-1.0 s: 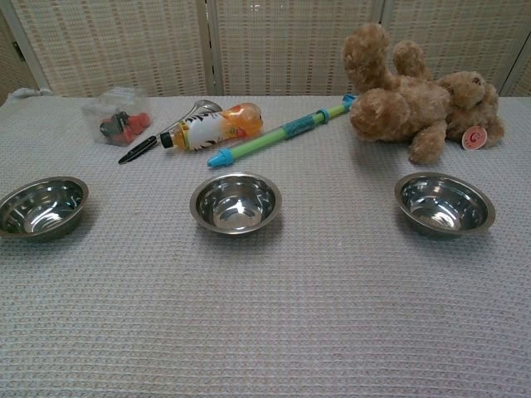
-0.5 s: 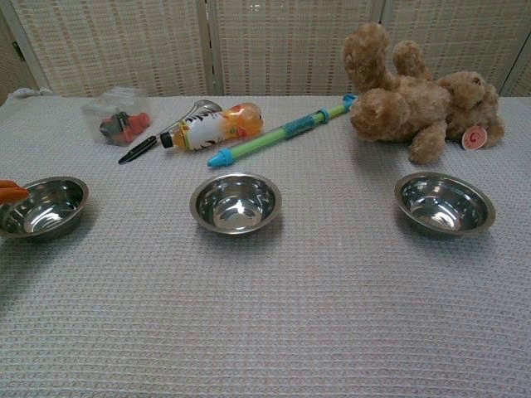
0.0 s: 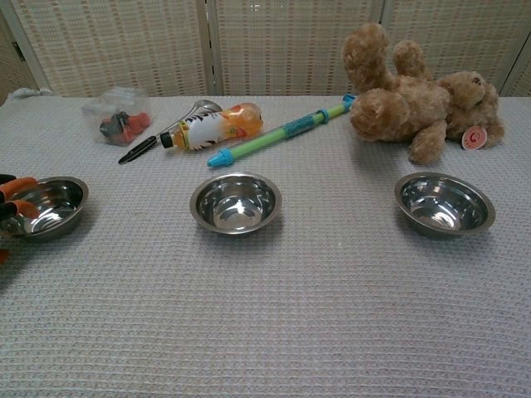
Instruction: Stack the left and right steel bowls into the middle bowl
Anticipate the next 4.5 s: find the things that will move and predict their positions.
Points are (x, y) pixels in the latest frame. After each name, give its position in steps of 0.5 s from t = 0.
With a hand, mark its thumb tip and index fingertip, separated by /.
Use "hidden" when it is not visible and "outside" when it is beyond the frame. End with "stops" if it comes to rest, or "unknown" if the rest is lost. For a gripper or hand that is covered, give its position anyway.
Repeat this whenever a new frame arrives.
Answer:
steel bowl: (42, 209) (62, 185) (147, 171) (231, 197) (236, 205) stops
steel bowl: (444, 205) (444, 205) (444, 205) (444, 205) (444, 205) (444, 205) (429, 196) (339, 163) (242, 184) (236, 203)
left robot hand: (7, 253)/(37, 216) (46, 219)/(45, 211) (128, 207)/(129, 199) (205, 227)/(207, 219) (179, 223)/(224, 159) (13, 213)/(52, 140) (0, 199)/(23, 124) outside outside outside
right robot hand: outside outside outside outside outside (500, 261)/(460, 209) (440, 236)/(430, 221) (351, 205)/(349, 195) (282, 217)/(257, 176) (302, 230)/(246, 141)

